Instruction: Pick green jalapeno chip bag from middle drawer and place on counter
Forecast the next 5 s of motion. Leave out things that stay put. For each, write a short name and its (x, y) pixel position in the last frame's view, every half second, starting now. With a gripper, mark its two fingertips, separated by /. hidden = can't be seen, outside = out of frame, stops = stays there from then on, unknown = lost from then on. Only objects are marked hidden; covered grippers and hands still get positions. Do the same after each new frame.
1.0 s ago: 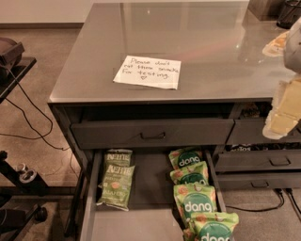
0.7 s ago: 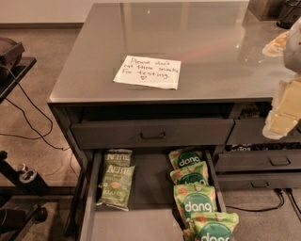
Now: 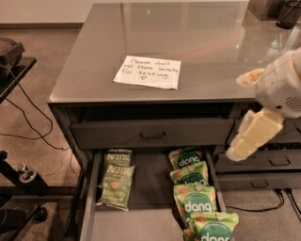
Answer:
robot gripper: (237, 81)/(230, 157) (197, 103)/(184, 168) (164, 126)/(146, 181) (159, 134)/(144, 189) (150, 144)/(138, 198) (138, 155)/(131, 206) (127, 167)/(123, 215) (127, 169)/(126, 216) (125, 168)/(126, 215) (125, 166)/(126, 211) (124, 163)/(125, 209)

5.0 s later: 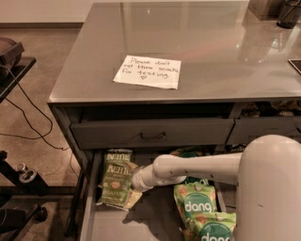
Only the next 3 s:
green Kettle jalapeno chip bag: (117, 185) (115, 189) (113, 194) (111, 199) (110, 204) stops
robot gripper: (124, 163)/(125, 209) (124, 168)/(123, 205) (122, 174)/(122, 201) (120, 181)/(120, 197) (118, 187)/(119, 193) stops

